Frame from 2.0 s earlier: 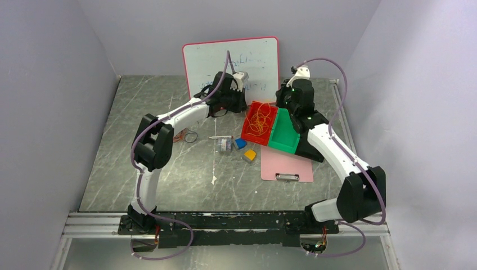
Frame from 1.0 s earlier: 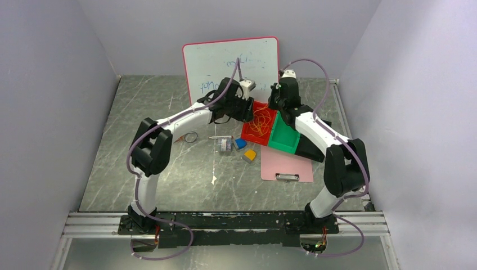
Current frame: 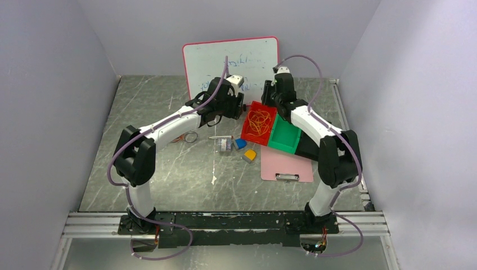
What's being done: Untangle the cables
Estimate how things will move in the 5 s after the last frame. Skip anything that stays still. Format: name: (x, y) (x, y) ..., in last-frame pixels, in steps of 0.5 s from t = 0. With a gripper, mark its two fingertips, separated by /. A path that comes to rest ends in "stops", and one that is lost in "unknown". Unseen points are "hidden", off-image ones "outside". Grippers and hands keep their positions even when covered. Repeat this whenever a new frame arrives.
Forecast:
robot's left gripper: (234, 109)/(243, 112) (234, 109)/(243, 112) (234, 109)/(243, 112) (234, 109)/(243, 112) (234, 109)/(243, 112) (233, 108)/(242, 112) (227, 107)/(238, 111) (190, 106)/(203, 106) (180, 126)/(193, 125) (183, 135)/(188, 135) (182, 131)/(182, 131)
robot's right gripper: (263, 98)/(269, 98) (248, 107)/(254, 107) (247, 115)/(251, 114) (249, 114)/(249, 114) (254, 117)/(254, 117) (254, 121)/(255, 121) (254, 108)/(261, 108) (261, 109)/(271, 108) (257, 116)/(267, 116) stops

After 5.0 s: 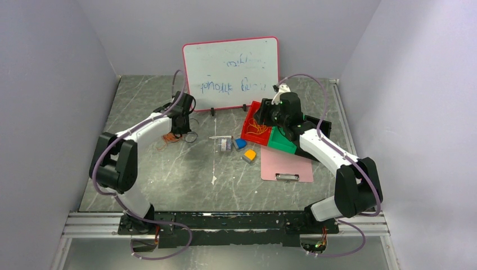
orange cable: (174, 135) (178, 119) (179, 111) (189, 110) (192, 114) (189, 111) (184, 101) (179, 90) (176, 77) (171, 69) (169, 70)
orange cable: (171, 138) (179, 124) (180, 122) (185, 122) (187, 123) (187, 123) (186, 123) stops
robot's left gripper: (182, 132)/(182, 132) (175, 102)/(176, 102) (179, 89)/(179, 89) (191, 96)/(191, 96) (196, 100)/(197, 100) (198, 96)/(198, 96) (193, 76)/(193, 76) (183, 54)/(183, 54) (173, 31)/(173, 31) (153, 4)/(153, 5) (152, 10)/(153, 10)
robot's right gripper: (254, 116)/(263, 115) (252, 110)/(263, 109) (222, 103)/(232, 98) (198, 106)/(207, 99) (195, 104)/(203, 98) (181, 99)/(188, 94) (181, 118)/(185, 116) (183, 133)/(187, 130) (186, 143)/(190, 140) (190, 150)/(195, 147) (197, 134)/(206, 125)

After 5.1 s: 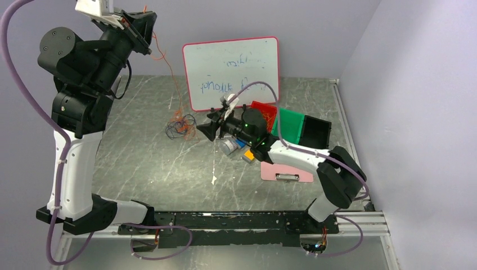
orange cable: (169, 72) (172, 73) (176, 74) (173, 68) (157, 60) (151, 59) (176, 73) (199, 81) (214, 90) (218, 92) (226, 90)
orange cable: (184, 127) (187, 128) (191, 130) (190, 134) (191, 137) (192, 139) stops
robot's left gripper: (154, 13)/(155, 13) (170, 30)/(170, 30) (169, 27)/(170, 27) (167, 19)/(167, 20) outside outside (172, 22)/(172, 23) (203, 51)/(203, 51) (216, 68)/(216, 69) (217, 71)/(217, 71) (217, 70)/(218, 73)
robot's right gripper: (197, 126)/(206, 115) (186, 97)/(196, 83) (177, 105)/(179, 103) (181, 147)/(182, 146) (184, 153)/(186, 151) (187, 156)/(191, 150) (203, 124)/(213, 115) (235, 101)/(249, 92) (215, 98)/(228, 85) (216, 90)/(216, 90) (229, 87)/(229, 87)

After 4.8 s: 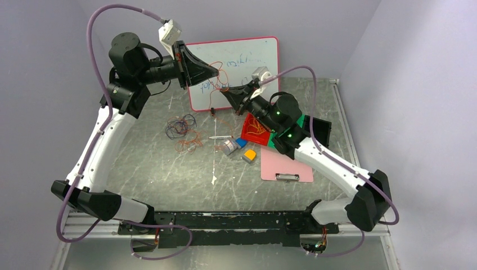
orange cable: (219, 91) (235, 88) (265, 86) (289, 86) (292, 88) (293, 105) (292, 120) (290, 127) (288, 131) stops
robot's left gripper: (218, 72)/(218, 72) (217, 69)/(221, 79) (219, 72)/(226, 85) (213, 75)/(224, 85) (208, 84)/(221, 90) (207, 88)/(220, 93) (206, 91)/(220, 95) (204, 92)/(218, 96) (202, 92)/(217, 96) (202, 93)/(217, 97) (194, 105)/(211, 107)
robot's right gripper: (221, 88)/(221, 88) (243, 85)/(243, 85) (279, 82)/(279, 82) (307, 80)/(307, 80) (310, 77)/(310, 77) (302, 108)/(302, 108) (295, 126)/(295, 126) (290, 132)/(290, 132) (289, 121)/(297, 123) (283, 111)/(291, 113) (286, 116)/(289, 116)

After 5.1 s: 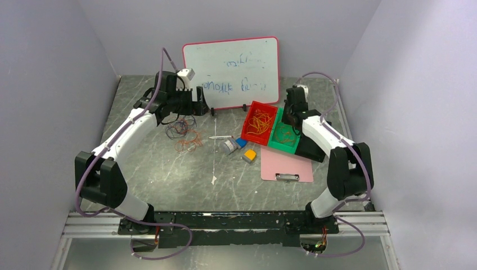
orange cable: (190, 141) (190, 141) (190, 141) (190, 141) (190, 141) (188, 134) (186, 113) (192, 105) (195, 107) (198, 107) (223, 103)
robot's left gripper: (192, 109)/(209, 110) (184, 112)/(202, 111) (171, 126)/(190, 123) (177, 147)/(190, 144) (185, 147)/(189, 146) (183, 136)/(183, 136) (177, 107)/(177, 107) (182, 101)/(182, 101) (190, 103)/(190, 103) (195, 104)/(195, 104) (196, 106)/(204, 108)
robot's right gripper: (286, 118)/(289, 119) (284, 130)/(284, 130) (285, 119)/(291, 121) (286, 108)/(294, 110) (282, 109)/(290, 110) (275, 108)/(285, 109) (241, 108)/(251, 107) (215, 100)/(224, 99) (207, 101)/(215, 100) (206, 105)/(208, 105) (224, 88)/(224, 88)

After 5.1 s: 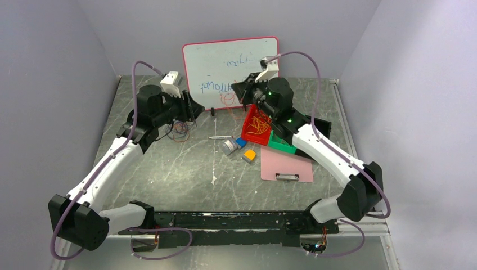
orange cable: (230, 101) (257, 103) (277, 111) (285, 121) (284, 127) (284, 131) stops
robot's left gripper: (196, 106)/(204, 108) (194, 108)/(203, 109) (193, 111)/(202, 112) (193, 113)/(202, 113) (193, 115)/(202, 115) (193, 117)/(202, 117) (193, 116)/(201, 116) (186, 119)/(200, 119) (182, 120)/(198, 120) (172, 124)/(187, 123) (174, 124)/(186, 123)
robot's right gripper: (233, 85)/(233, 85) (269, 79)/(269, 79) (294, 88)/(294, 88) (296, 98)/(296, 98) (295, 111)/(295, 111) (290, 120)/(290, 120) (281, 127)/(281, 127) (282, 130)/(284, 130) (284, 115)/(292, 115) (266, 113)/(276, 113) (261, 117)/(270, 116)

